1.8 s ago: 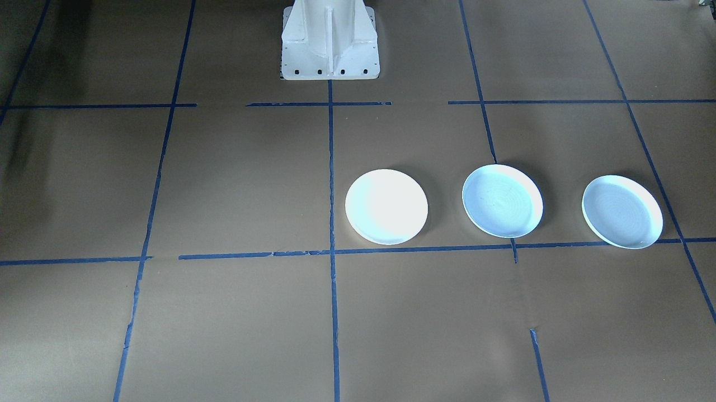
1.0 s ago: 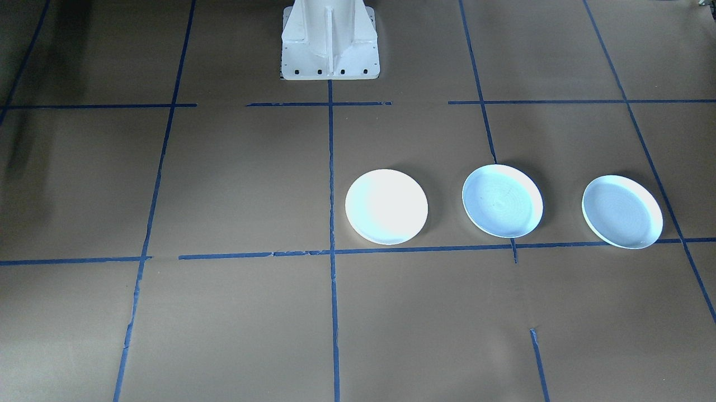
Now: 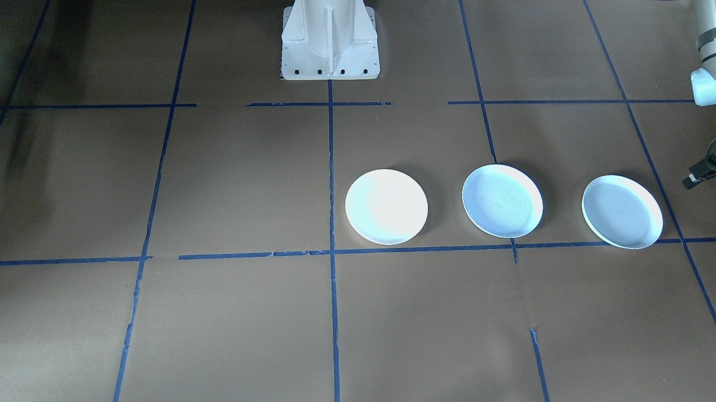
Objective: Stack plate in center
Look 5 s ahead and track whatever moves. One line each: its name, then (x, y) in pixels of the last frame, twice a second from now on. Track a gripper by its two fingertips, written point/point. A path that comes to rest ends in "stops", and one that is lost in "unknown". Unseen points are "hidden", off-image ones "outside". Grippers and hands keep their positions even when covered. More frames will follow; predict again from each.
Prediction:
light blue plate: (622, 212) (622, 212) (622, 212) (622, 212) (624, 211) (627, 209) (632, 201) (626, 200) (617, 202) (607, 204) (566, 203)
gripper: (684, 182)/(687, 186) (672, 190)/(675, 195) (661, 198)/(663, 203) (649, 207)/(651, 211) (651, 207)/(653, 211) (655, 204)/(657, 208) (662, 193)/(664, 198) (656, 192)/(658, 197) (646, 194)/(648, 199) (636, 196)/(639, 201) (595, 195)/(598, 200)

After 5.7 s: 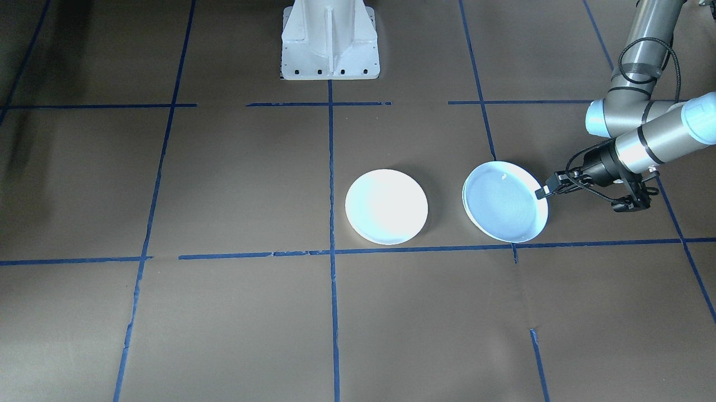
gripper: (536, 193)/(538, 198) (533, 186)/(535, 190) (531, 181)/(533, 186) (533, 182)/(535, 186) (534, 183)/(536, 188) (534, 186)/(537, 190) (535, 188)/(538, 192) (535, 188)/(539, 194) (536, 189)/(541, 195) (522, 196)/(532, 201) (480, 202)/(492, 204)

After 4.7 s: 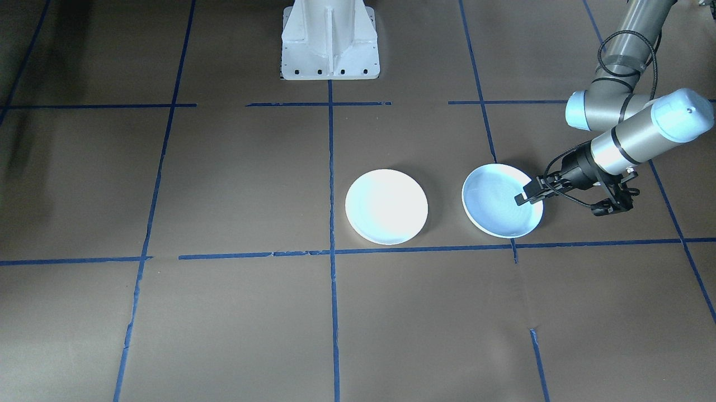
white plate: (386, 207) (386, 207) (386, 207) (386, 207) (389, 209) (399, 216) (411, 223) (471, 205) (502, 198) (513, 197) (516, 199)
gripper: (516, 200)/(527, 203) (459, 203)/(472, 205) (424, 196)/(436, 199) (413, 196)/(422, 198) (415, 199)/(421, 202) (429, 205)/(434, 208) (445, 209)/(449, 214) (505, 194)/(508, 198) (535, 187)/(538, 192) (545, 187)/(547, 191) (547, 188)/(549, 192)

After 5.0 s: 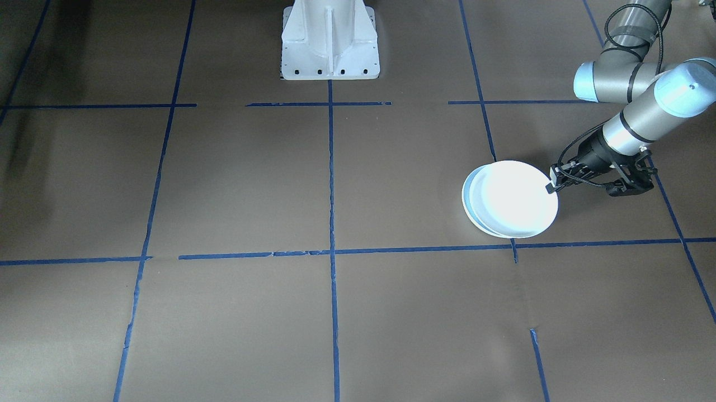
gripper: (547, 188)/(549, 192) (546, 189)/(548, 193) (545, 190)/(547, 194) (545, 190)/(547, 194) (544, 190)/(547, 194) (565, 186)/(574, 190) (595, 180)/(610, 184) (619, 175)/(639, 179) outside outside outside

